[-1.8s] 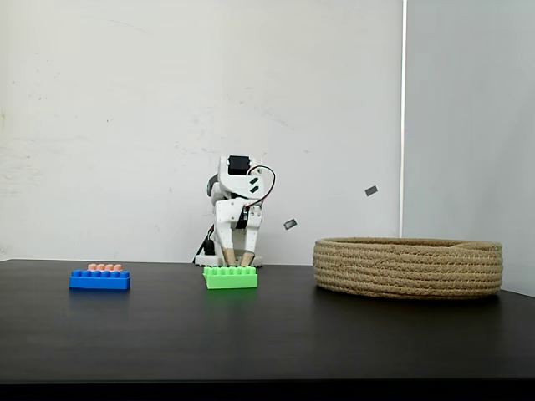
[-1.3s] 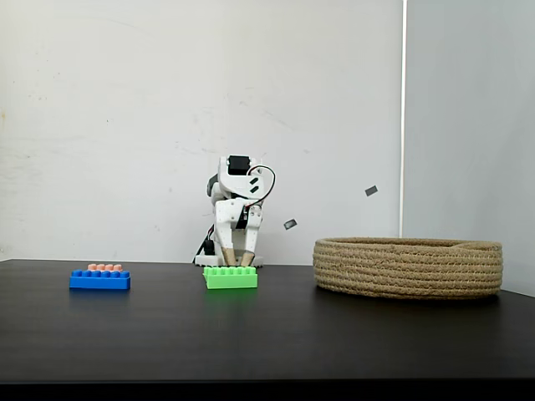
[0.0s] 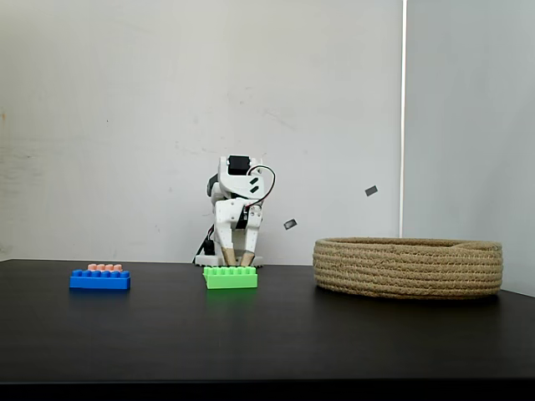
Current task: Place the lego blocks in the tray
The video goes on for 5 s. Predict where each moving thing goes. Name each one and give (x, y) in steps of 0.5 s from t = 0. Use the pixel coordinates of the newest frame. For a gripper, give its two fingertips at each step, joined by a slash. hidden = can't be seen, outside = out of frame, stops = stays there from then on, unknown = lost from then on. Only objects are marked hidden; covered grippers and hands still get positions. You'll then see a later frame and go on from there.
green lego block: (231, 277) (231, 277) (231, 277) (231, 277) (231, 277) (231, 277) (231, 277) (231, 277) (228, 277) (261, 238) (315, 180)
gripper: (233, 274)/(238, 274) (233, 274)/(238, 274) (235, 273)/(235, 273) (235, 265)/(237, 265) (229, 251)/(263, 244) (206, 267)/(232, 262) (210, 267)/(238, 261) (218, 281)/(247, 278) (220, 302)/(239, 303) (231, 253)/(240, 251) (363, 182)/(375, 176)

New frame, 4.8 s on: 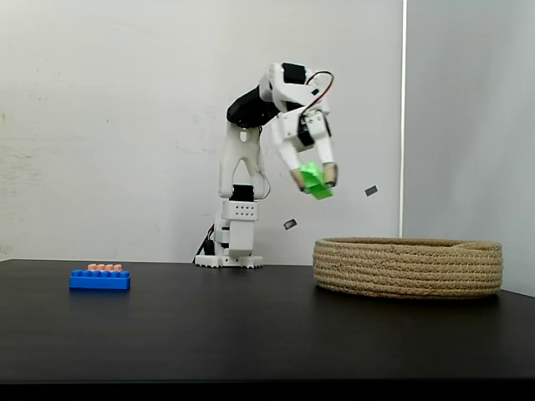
orange lego block: (104, 272) (104, 272) (104, 272) (104, 272) (104, 272) (104, 272) (104, 272) (115, 259) (141, 224) hidden hidden
gripper: (315, 194)/(327, 189) (368, 187)/(418, 167) (227, 198)/(272, 185) (123, 244)/(133, 242) (98, 269)/(97, 269) (102, 279)/(102, 281) (100, 288)/(100, 290) (100, 296)/(99, 298) (112, 277)/(113, 278) (273, 182)/(285, 177) (335, 214)/(387, 199)

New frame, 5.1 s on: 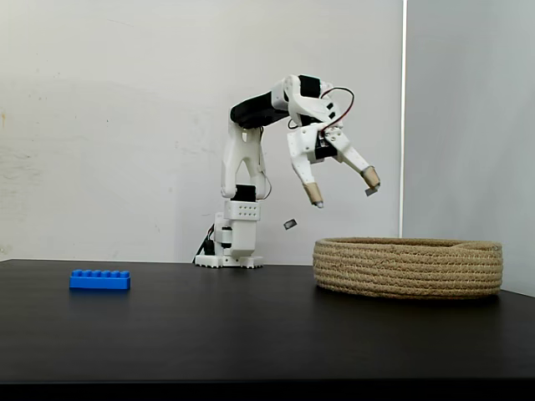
blue lego block: (99, 280) (99, 280) (99, 280) (99, 280) (99, 280) (99, 280) (110, 269) (191, 232) (335, 207) (374, 247) hidden
gripper: (321, 209)/(377, 193) (153, 240)/(171, 228) (125, 265)/(132, 256) (115, 281)/(117, 274) (107, 291)/(107, 284) (104, 302)/(104, 297) (100, 304)/(100, 302) (189, 234)/(196, 229) (341, 205)/(352, 200) (293, 187)/(333, 170) (229, 238)/(229, 238)

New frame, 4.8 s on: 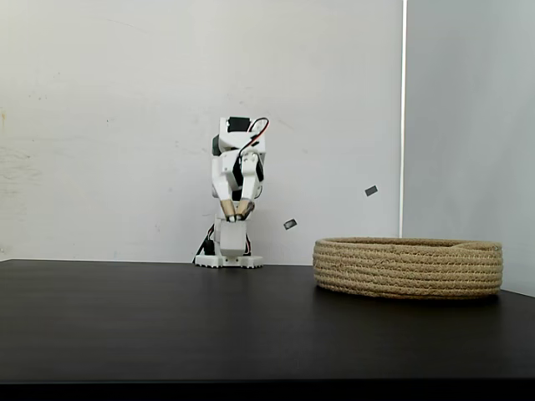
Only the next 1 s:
gripper: (236, 210)/(236, 210) (224, 257)/(224, 257) (227, 273)/(227, 273)

